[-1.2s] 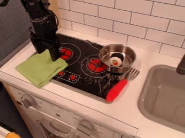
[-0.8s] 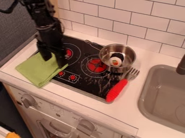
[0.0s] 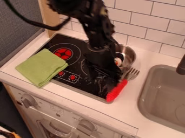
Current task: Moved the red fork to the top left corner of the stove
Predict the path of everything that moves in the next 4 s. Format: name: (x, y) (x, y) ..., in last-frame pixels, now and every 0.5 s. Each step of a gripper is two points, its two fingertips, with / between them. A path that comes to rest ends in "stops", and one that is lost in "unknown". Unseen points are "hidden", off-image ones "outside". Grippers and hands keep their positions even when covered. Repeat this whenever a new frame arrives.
red-handled fork: (122, 85) (122, 85) (122, 85) (122, 85) (125, 75) (90, 45) (66, 33) (65, 36) (63, 40)
black robot gripper: (93, 80)/(110, 90) (102, 90)/(118, 98) (104, 91)/(118, 98) (107, 92)/(117, 99) (106, 82)/(116, 90) (74, 51)/(83, 56) (54, 38)/(63, 42) (50, 35)/(62, 39) (46, 32)/(61, 37)

